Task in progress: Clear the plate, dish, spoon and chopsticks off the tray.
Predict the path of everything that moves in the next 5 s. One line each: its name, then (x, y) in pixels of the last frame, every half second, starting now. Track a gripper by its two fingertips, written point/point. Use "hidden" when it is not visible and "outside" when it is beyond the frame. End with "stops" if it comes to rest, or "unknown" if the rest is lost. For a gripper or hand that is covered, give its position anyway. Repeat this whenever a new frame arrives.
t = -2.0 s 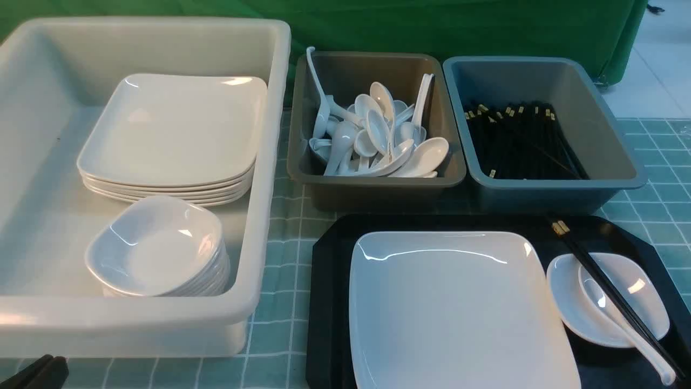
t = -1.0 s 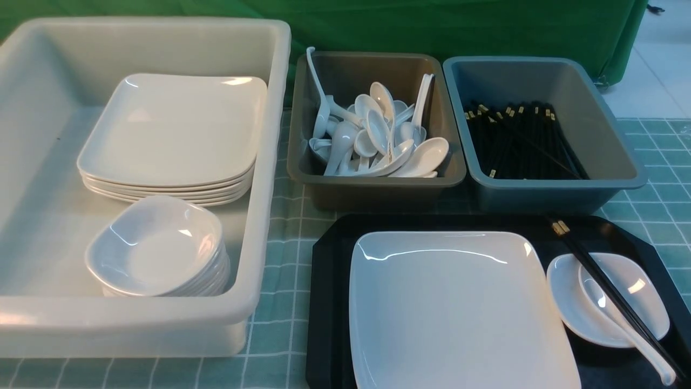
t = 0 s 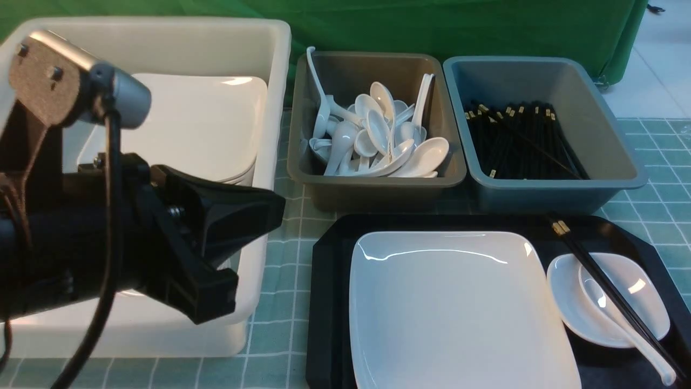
black chopsticks with gold ends: (620, 300) (620, 300) (620, 300) (620, 300) (620, 301) (628, 297) (635, 276) (601, 206) (569, 180) (537, 155) (525, 145)
robot's left gripper: (271, 207)/(272, 209) (268, 213)/(270, 214) (210, 216)/(211, 218) (176, 258)/(178, 261) (176, 259)/(178, 262) (181, 281)/(182, 284) (181, 281)/(182, 284) (105, 88)/(107, 90) (126, 131)/(128, 133) (129, 148)/(131, 150) (138, 172)/(140, 174)
robot's right gripper: outside outside (620, 285)/(644, 274) (607, 302)/(634, 294) (592, 298)/(618, 292) (600, 298)/(610, 295) (617, 281)/(626, 278) (571, 87)/(581, 86) (526, 62)/(542, 65) (564, 92)/(590, 92) (616, 295)/(652, 287)

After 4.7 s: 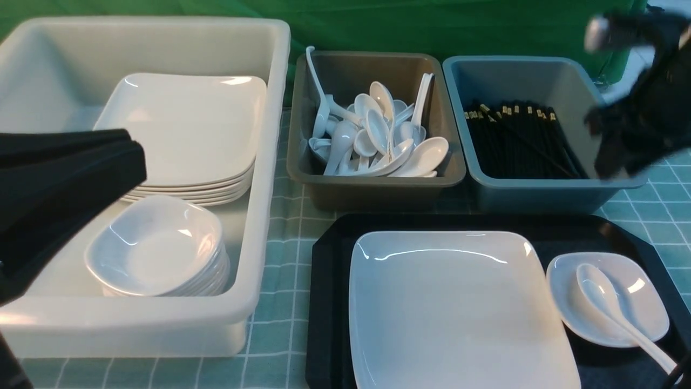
white soup spoon: (620, 314) (620, 314) (626, 318) (575, 252) (438, 80) (404, 86) (401, 106) stops
small white dish: (608, 299) (608, 299) (609, 300) (610, 300) (610, 300) (609, 300) (608, 298) (607, 297) (610, 297) (547, 254) (234, 95)
robot's left gripper: (131, 154)/(134, 157) (139, 173)/(141, 175) (140, 176)/(142, 179) (141, 178)/(143, 180) (136, 166)/(138, 169) (142, 181)/(144, 183) (171, 219)/(172, 222) (174, 230)/(176, 233) (176, 237)/(177, 239) (171, 237)/(173, 240) outside
robot's right gripper: (598, 167)/(625, 163) (610, 315)/(646, 308) (594, 313)/(621, 307) (587, 269)/(614, 262) (404, 38)/(429, 36) (412, 67)/(448, 62) (598, 210)/(612, 201) (578, 339)/(601, 305) (575, 340)/(593, 312) (582, 279)/(586, 275) (193, 166)/(197, 157)

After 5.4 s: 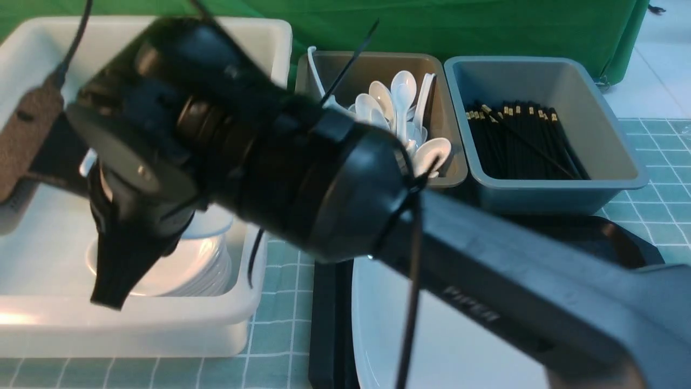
small white dish: (157, 194) (151, 214) (147, 231) (153, 242) stops
white square plate: (460, 318) (460, 318) (460, 318) (460, 318) (460, 318) (460, 318) (460, 317) (463, 319) (476, 328) (493, 293) (431, 164)
robot's left gripper: outside outside outside outside (262, 354)/(263, 357) outside (401, 385)/outside outside (439, 386)/outside (451, 352)/(450, 357) (438, 179)/(438, 184)
robot's right gripper: (137, 232)/(140, 226) (130, 251)/(133, 243) (120, 281)/(142, 228) (113, 139)/(130, 114) (503, 195)/(505, 192) outside outside outside outside outside outside

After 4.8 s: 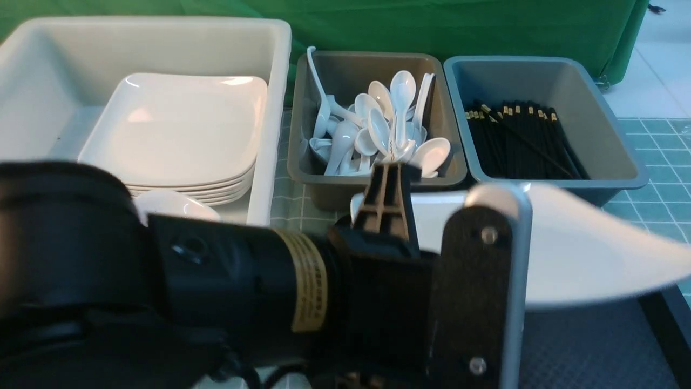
white square plate: (513, 249) (308, 38) (146, 111) (157, 116) (163, 123) (164, 128) (168, 126) stops
robot's left gripper: (461, 291)/(460, 296) (258, 76)/(259, 80) (153, 121)/(155, 124) (183, 125)/(186, 131) (184, 112)/(204, 147) (173, 41)/(213, 77) (95, 66)/(96, 66) (32, 188)/(33, 188) (40, 207)/(42, 208) (43, 211)/(45, 212) (48, 216)/(50, 218)
robot's right gripper: outside (690, 176)/outside (584, 183)/(587, 182) (573, 190)/(575, 188) (562, 213)/(564, 211) (576, 212)/(578, 210) (683, 260)/(685, 258) (687, 264)/(690, 262) outside outside outside

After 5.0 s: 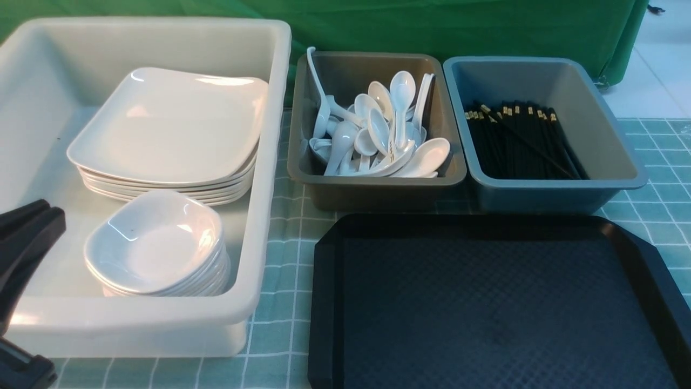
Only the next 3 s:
robot's left gripper: (48, 216)/(50, 218) (54, 223)/(56, 224) outside (7, 354)/(10, 354) (37, 358)/(39, 358) (22, 359)/(24, 359) (21, 359)/(23, 359)

